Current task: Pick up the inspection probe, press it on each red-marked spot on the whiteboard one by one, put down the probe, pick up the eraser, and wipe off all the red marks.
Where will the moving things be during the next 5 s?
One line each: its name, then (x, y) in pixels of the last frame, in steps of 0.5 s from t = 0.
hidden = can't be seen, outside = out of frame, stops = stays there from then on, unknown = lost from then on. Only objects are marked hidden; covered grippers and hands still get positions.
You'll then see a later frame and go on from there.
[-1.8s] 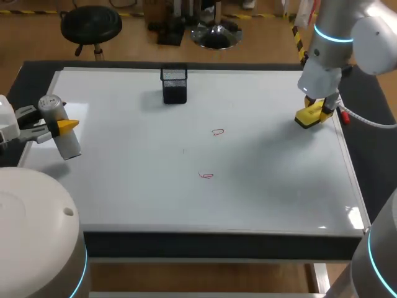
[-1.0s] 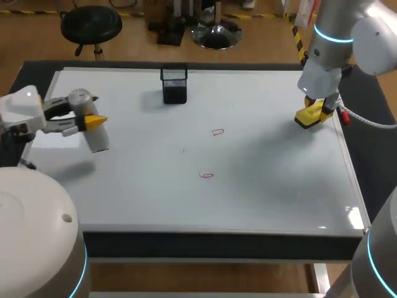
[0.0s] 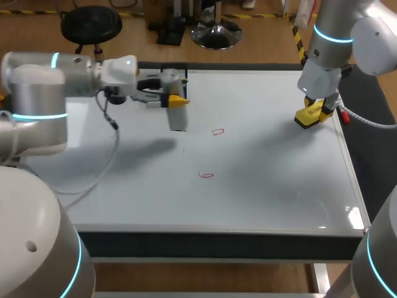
grey inspection probe: (174, 100) (204, 102) (212, 104) (216, 105) (217, 105) (217, 104) (215, 97) (214, 80) (214, 61) (214, 49) (214, 40)
robot's left gripper: (184, 89) (214, 92) (224, 94) (226, 94) (227, 95) (226, 94) (224, 86) (222, 72) (224, 50) (226, 33) (225, 26)

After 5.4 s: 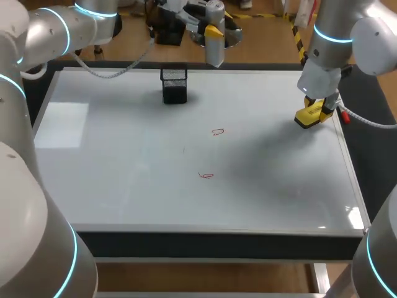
yellow whiteboard eraser: (313, 114) (299, 114) (284, 114) (268, 115) (245, 119) (222, 123) (213, 128) (215, 130) (223, 128) (231, 127) (229, 127)
robot's right gripper: (316, 113) (316, 113) (306, 110) (270, 112) (243, 115) (221, 118) (213, 124) (211, 128) (221, 127) (235, 124) (226, 117)

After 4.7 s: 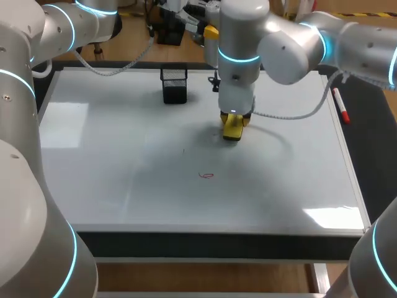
yellow whiteboard eraser: (234, 126) (225, 128) (216, 131) (221, 130) (229, 128) (237, 126) (230, 122) (215, 126) (210, 132) (221, 132) (232, 129)
robot's right gripper: (235, 122) (219, 119) (213, 125) (218, 127) (229, 127) (237, 125) (235, 111) (213, 122) (208, 128) (220, 129) (231, 127)

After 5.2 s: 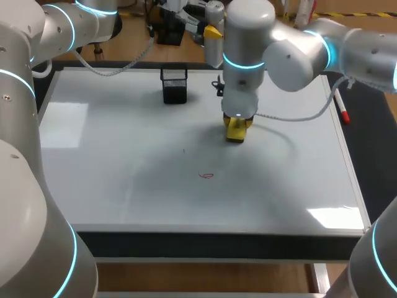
grey inspection probe: (214, 34) (214, 34) (214, 34) (214, 34) (215, 35) (217, 39) (215, 52) (209, 73) (203, 97) (203, 113) (205, 127)
yellow whiteboard eraser: (236, 128) (265, 120) (289, 119) (298, 121) stops
robot's left gripper: (224, 25) (224, 25) (224, 25) (224, 25) (224, 25) (226, 29) (224, 43) (218, 68) (210, 93) (212, 110) (211, 125)
robot's right gripper: (237, 124) (265, 115) (294, 116) (301, 118) stops

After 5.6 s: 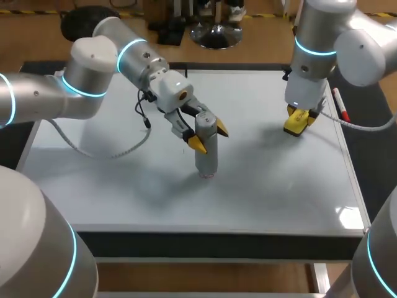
grey inspection probe: (207, 144) (207, 146) (207, 149) (207, 149) (207, 149) (191, 138) (171, 123) (151, 109) (137, 106) (126, 105) (118, 105)
robot's left gripper: (216, 139) (217, 143) (216, 144) (216, 144) (216, 145) (213, 138) (184, 117) (160, 102) (137, 99) (128, 98) (125, 98)

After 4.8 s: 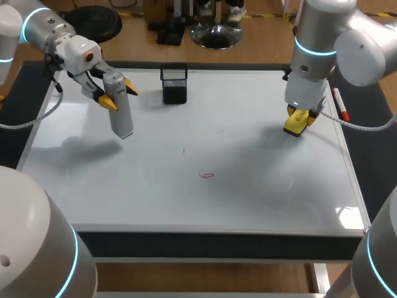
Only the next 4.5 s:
yellow whiteboard eraser: (298, 121) (296, 123) (281, 136) (253, 154) (227, 169) (209, 177) (201, 176) (201, 176) (204, 177) (213, 175)
robot's right gripper: (301, 119) (301, 119) (283, 132) (254, 150) (226, 163) (207, 173) (199, 170) (198, 171) (203, 172) (216, 171)

